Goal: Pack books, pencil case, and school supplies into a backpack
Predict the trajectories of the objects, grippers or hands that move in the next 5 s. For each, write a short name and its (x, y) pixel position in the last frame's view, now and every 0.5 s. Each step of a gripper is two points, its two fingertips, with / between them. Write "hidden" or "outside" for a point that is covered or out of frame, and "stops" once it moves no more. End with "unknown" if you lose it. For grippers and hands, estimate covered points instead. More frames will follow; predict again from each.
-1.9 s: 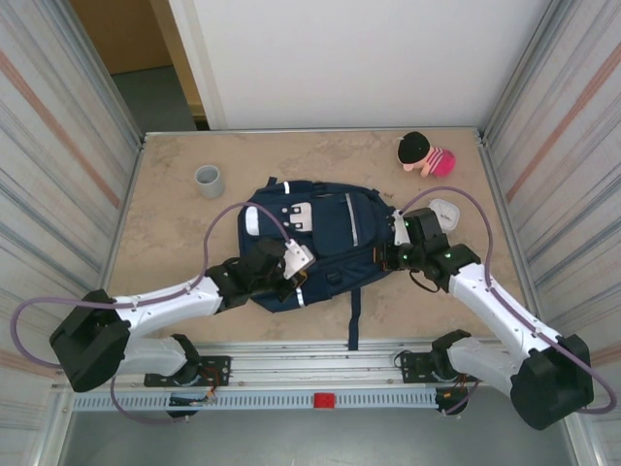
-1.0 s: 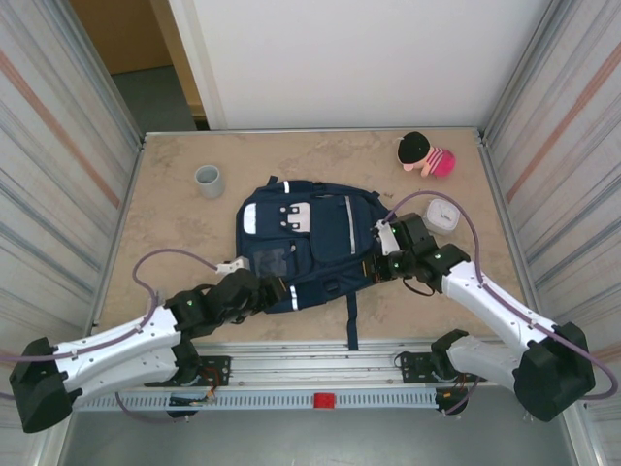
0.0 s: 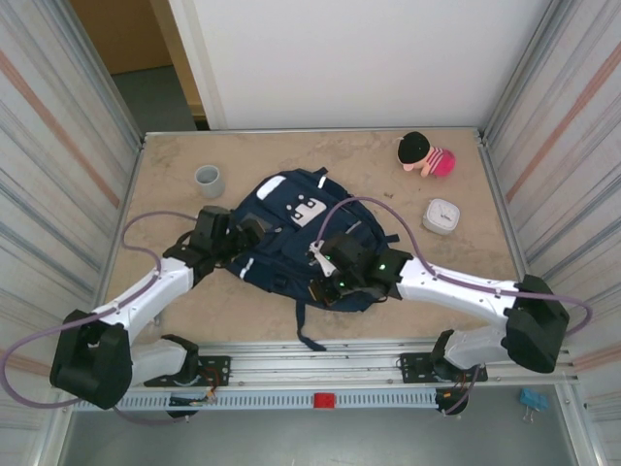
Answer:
navy blue backpack: (306, 241) (297, 239) (295, 237) (284, 238) (288, 239) (301, 240) (300, 240) stops
robot's left gripper: (237, 246)/(258, 230) (251, 270)/(267, 254) (276, 267)/(281, 260) (252, 254)/(254, 253) (249, 247)/(250, 247) (239, 229)/(255, 220) (251, 277)/(264, 265) (261, 263)/(263, 262) (245, 250)/(245, 250) (240, 250)/(255, 246) (276, 247)/(293, 264)
robot's right gripper: (314, 289)/(315, 288) (292, 286)/(293, 285) (294, 286)/(294, 285) (324, 269)/(324, 269) (315, 287)/(316, 287) (300, 285)/(300, 285) (296, 285)/(297, 284) (298, 284)/(299, 283) (318, 266)/(319, 266) (323, 269)/(324, 269) (323, 269)/(324, 269)

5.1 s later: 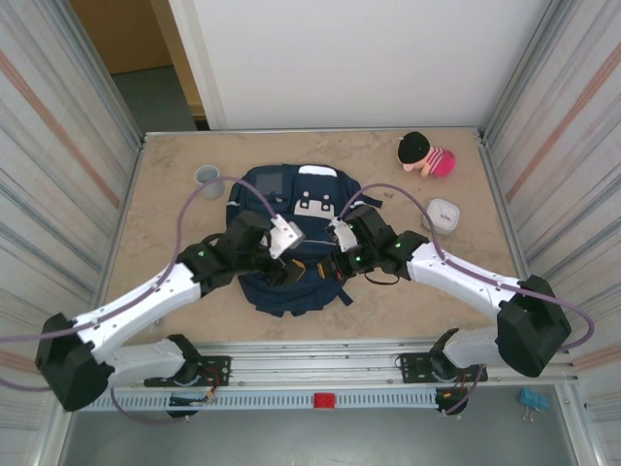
robot's left gripper: (285, 245)/(300, 264) (309, 251)/(313, 265) (309, 262)/(309, 263) (298, 265)/(298, 265) (292, 270)/(292, 270) (275, 255)/(284, 285) (284, 248)/(291, 279) (292, 244)/(299, 275) (274, 233)/(281, 266) (280, 248)/(284, 280) (295, 240)/(299, 271)
robot's right gripper: (323, 270)/(323, 269) (323, 268)/(324, 268) (338, 261)/(339, 261) (355, 246)/(355, 246) (358, 236)/(359, 236) (369, 215)/(379, 216) (360, 233)/(371, 232) (357, 233)/(369, 233) stops

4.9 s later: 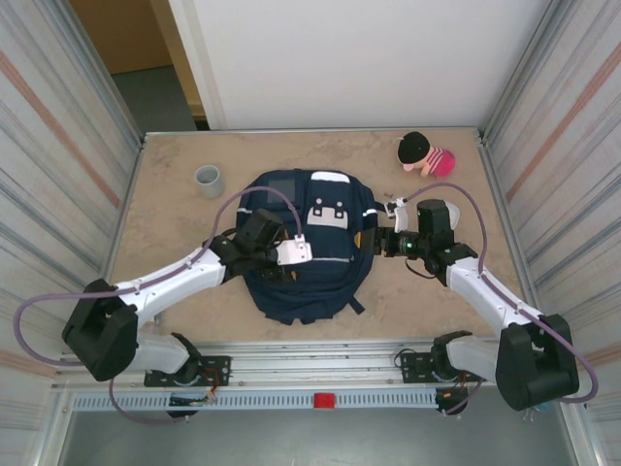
robot's left gripper: (287, 239)/(293, 270) (302, 254)/(303, 257) (289, 257)/(289, 258) (282, 257)/(282, 257) stops
robot's right gripper: (357, 237)/(368, 237) (361, 236)/(372, 236) (364, 229)/(373, 230) (361, 222)/(369, 224) (349, 219)/(356, 219) (336, 235)/(342, 234) (336, 247)/(339, 246) (333, 253)/(335, 251) (337, 254)/(343, 247) (327, 251)/(334, 245) (332, 252)/(333, 251)

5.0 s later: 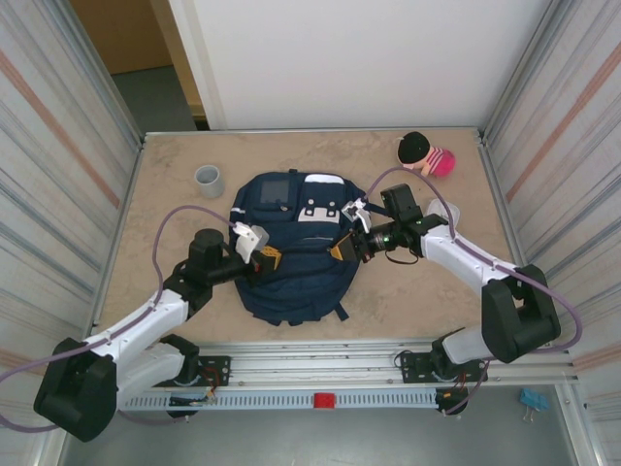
navy blue backpack: (297, 246) (300, 247) (302, 247) (301, 247) (301, 248) (303, 247) (310, 244) (314, 244) (322, 247) (320, 251) (318, 255)
robot's left gripper: (279, 253)/(280, 253) (288, 253)/(288, 254) (286, 251)/(287, 251) (285, 253)/(285, 253) (271, 238)/(286, 249) (276, 264)/(293, 264) (294, 258)/(306, 258) (301, 253)/(304, 254) (261, 244)/(262, 244) (267, 248)/(267, 247) (260, 247)/(261, 247)
robot's right gripper: (332, 252)/(333, 251) (315, 258)/(315, 257) (313, 255)/(324, 242) (320, 253)/(327, 232) (318, 245)/(318, 243) (319, 246)/(319, 245) (319, 247)/(319, 246) (320, 247)/(320, 245) (339, 233)/(339, 231) (313, 265)/(318, 239) (307, 248)/(308, 247)

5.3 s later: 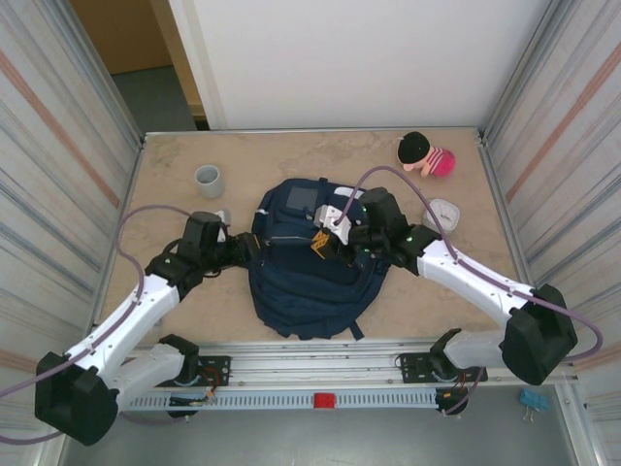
navy blue backpack: (317, 257) (318, 258) (318, 258) (319, 258) (321, 259) (325, 260) stops
small grey stapler: (154, 306) (154, 306) (154, 306) (154, 306) (154, 306) (154, 306) (154, 306) (154, 306) (154, 306) (166, 300) (180, 293)
robot's left gripper: (238, 247)/(253, 242) (163, 292)/(184, 260) (139, 249)/(174, 237) (136, 291)/(173, 301) (133, 305)/(168, 311) (139, 318)/(169, 321) (147, 318)/(165, 319) (152, 296)/(170, 299) (134, 308)/(168, 316) (162, 304)/(178, 307) (163, 291)/(188, 299)
robot's right gripper: (314, 244)/(314, 243) (317, 237)/(317, 236) (316, 240)/(317, 238) (320, 237)/(321, 236) (320, 238)/(320, 237) (327, 238)/(327, 237) (331, 238)/(332, 236) (333, 236)/(333, 234) (333, 236)/(334, 234) (340, 235)/(340, 233) (339, 234)/(340, 233)

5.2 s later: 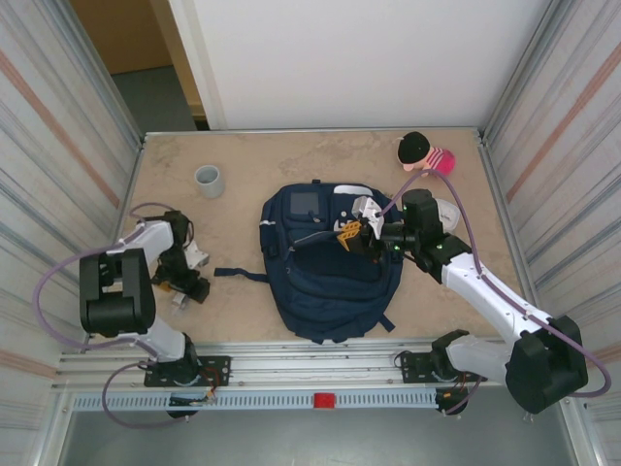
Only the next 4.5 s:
small grey stapler: (186, 290) (192, 287) hidden hidden (333, 260) (343, 249) (343, 249) (343, 251) stops
robot's left gripper: (169, 289)/(195, 301) (185, 288)/(195, 296) (235, 259)/(243, 274) (308, 249)/(309, 267) (334, 249)/(332, 266) (334, 234)/(332, 264) (287, 215)/(302, 244) (291, 219)/(317, 224) (298, 228)/(298, 228) (272, 249)/(283, 244)

